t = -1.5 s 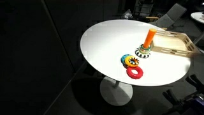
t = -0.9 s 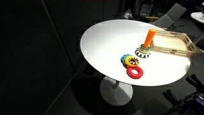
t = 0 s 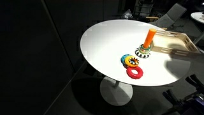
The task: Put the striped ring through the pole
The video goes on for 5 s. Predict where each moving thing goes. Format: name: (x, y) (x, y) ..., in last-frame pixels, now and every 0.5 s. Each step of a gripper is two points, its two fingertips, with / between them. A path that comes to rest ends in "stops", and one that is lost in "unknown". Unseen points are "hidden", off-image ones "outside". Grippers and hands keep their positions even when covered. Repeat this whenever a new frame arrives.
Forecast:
gripper: outside outside outside outside/(198, 25) (181, 30)/(172, 33) (161, 41)/(153, 45) (152, 49)/(146, 55) (150, 54)/(144, 61) (150, 54)/(144, 61) (148, 54)/(142, 60) (144, 55)/(139, 63)

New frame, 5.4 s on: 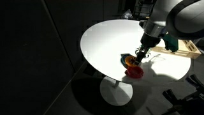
black and white striped ring: (134, 61) (134, 61) (134, 61) (133, 61) (132, 61) (133, 56) (139, 47) (146, 36) (150, 29) (153, 27) (156, 30)
gripper: (141, 56)/(136, 64) (137, 56)/(132, 64) (135, 57)/(130, 64) (133, 58)/(130, 64) (132, 57)/(129, 63) (133, 54)/(130, 59) (138, 45)/(135, 50) (146, 34)/(142, 38) (150, 26)/(145, 31) (154, 24)/(149, 29) (158, 27)/(153, 32)

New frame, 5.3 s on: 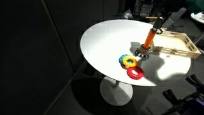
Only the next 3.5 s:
black and white striped ring: (158, 31) (157, 31) (156, 30) (155, 31) (151, 37) (146, 44) (145, 47) (146, 48)
gripper: (159, 28)/(153, 33) (158, 28)/(153, 33) (158, 27)/(152, 31) (156, 28)/(151, 32) (154, 29)/(148, 32) (154, 35)/(146, 38) (154, 36)/(146, 39) (159, 33)/(152, 36)

